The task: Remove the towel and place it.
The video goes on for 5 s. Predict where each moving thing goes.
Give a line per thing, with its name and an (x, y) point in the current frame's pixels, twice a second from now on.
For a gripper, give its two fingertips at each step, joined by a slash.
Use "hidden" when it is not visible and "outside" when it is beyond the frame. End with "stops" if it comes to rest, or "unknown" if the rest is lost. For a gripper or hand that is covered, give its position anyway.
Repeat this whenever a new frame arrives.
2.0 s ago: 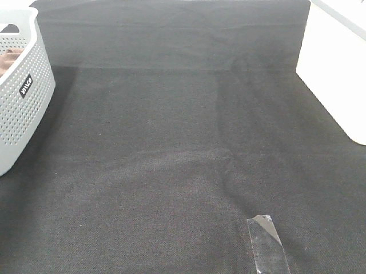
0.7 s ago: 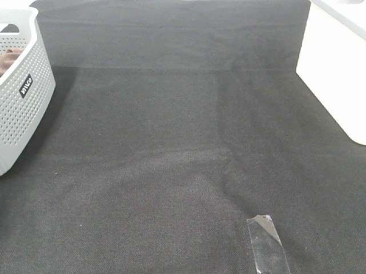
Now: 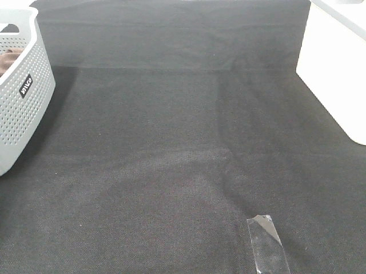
brown towel: (8, 60) (8, 60) (8, 60) (9, 47) (19, 35) (82, 42) (101, 60) (106, 61) stops
right gripper: outside outside outside outside outside outside (321, 94)/(334, 88) (253, 73)/(269, 59) (173, 79)/(193, 55) (138, 93)/(161, 68) (137, 100)/(149, 89)

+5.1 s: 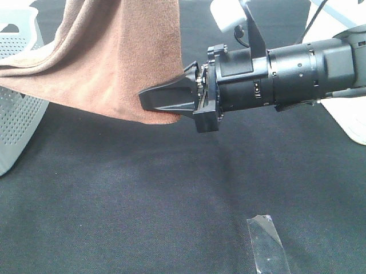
brown towel: (109, 62) (111, 60) (130, 41) (229, 69) (212, 68) (179, 52) (172, 47) (166, 41) (168, 40) (173, 42) (177, 49)
right gripper: (140, 100)/(146, 96) (145, 95)/(150, 91) outside outside outside outside outside outside outside outside outside

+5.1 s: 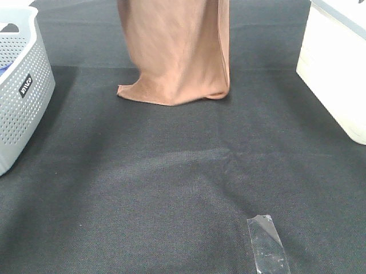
brown towel: (178, 50) (166, 49) (161, 52) (165, 55) (171, 85) (180, 135) (187, 179) (188, 200) stops
left gripper: outside outside outside (8, 8)/(11, 6) (13, 70)/(16, 66) (19, 164)/(23, 160) (25, 244)/(29, 240) (29, 272)/(32, 268) outside outside outside
right gripper: outside outside outside (289, 42)/(295, 47) (308, 90)/(313, 95) (330, 158)/(334, 163) (347, 224)/(350, 229) (347, 265)/(350, 269) outside outside outside

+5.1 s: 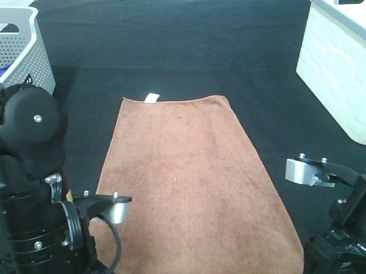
brown towel: (188, 203) (188, 203) (188, 203) (188, 203) (188, 203) (188, 203) (188, 203) (188, 203) (188, 203) (189, 200) (191, 192)
left gripper: outside outside (52, 153)/(105, 160) (54, 118)/(105, 122) (89, 114)/(124, 113) (102, 116)/(131, 111) (116, 111)/(143, 105) (124, 110)/(147, 106) (135, 111)/(146, 108) (143, 105)/(146, 103) (142, 86)/(145, 84)
right gripper: outside outside (297, 125)/(339, 134) (274, 103)/(309, 116) (250, 97)/(278, 109) (237, 103)/(261, 115) (224, 100)/(246, 113) (209, 102)/(230, 110) (213, 107)/(223, 110) (216, 103)/(219, 104) (219, 83)/(221, 84)

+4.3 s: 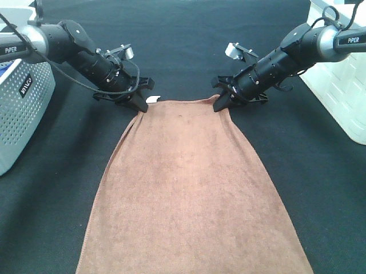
brown towel: (188, 203) (190, 195) (192, 187) (195, 180) (198, 179) (197, 182) stops
left gripper: (143, 111)/(146, 110) (142, 92)/(145, 91) (142, 74)/(144, 71) (142, 56)/(144, 54) (152, 58)/(156, 56) (154, 67)/(158, 64) (154, 67)/(157, 65) (151, 67)/(154, 65) stops
right gripper: (215, 110)/(218, 110) (218, 90)/(220, 91) (220, 69)/(223, 71) (223, 50)/(225, 53) (222, 47)/(224, 50) (219, 55)/(222, 58) (220, 55)/(226, 62) (226, 53)/(232, 61) (228, 54)/(235, 62) (222, 62)/(228, 71) (216, 67)/(222, 75)

